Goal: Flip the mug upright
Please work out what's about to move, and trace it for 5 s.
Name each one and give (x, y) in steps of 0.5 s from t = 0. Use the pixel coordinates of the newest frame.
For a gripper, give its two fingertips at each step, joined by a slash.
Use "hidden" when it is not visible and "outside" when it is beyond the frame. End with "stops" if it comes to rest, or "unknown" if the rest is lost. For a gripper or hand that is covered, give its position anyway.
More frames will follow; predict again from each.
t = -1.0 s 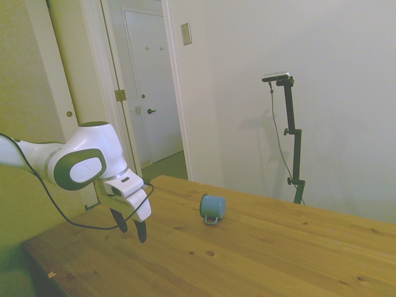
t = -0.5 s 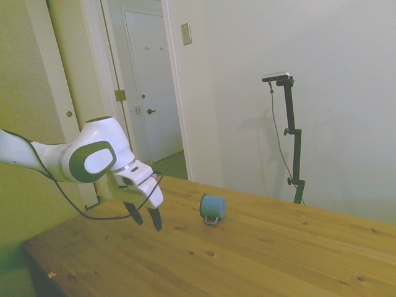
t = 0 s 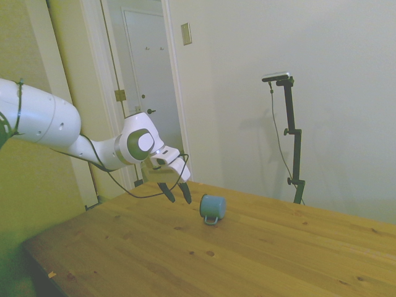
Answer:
blue enamel mug: (213, 208) (213, 208) (213, 208) (215, 208) (218, 209) (218, 209) (218, 209) (221, 210) (204, 193) (191, 185) (182, 194)
gripper: (189, 202)/(174, 200) (197, 195)/(184, 197) (206, 192)/(196, 200) (215, 188)/(209, 200) (221, 192)/(217, 204) (223, 193)/(219, 205) (222, 195)/(219, 203) (221, 198)/(220, 202) (215, 191)/(215, 191) (195, 177)/(195, 177) (191, 194)/(191, 194)

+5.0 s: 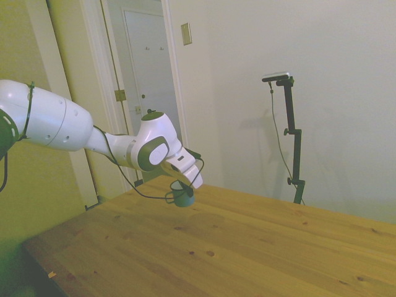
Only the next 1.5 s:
blue enamel mug: (182, 194) (191, 211) (195, 215) (194, 214)
gripper: (191, 194)/(191, 194) (200, 211)/(200, 211) (204, 216)/(203, 216) (203, 212)/(202, 211)

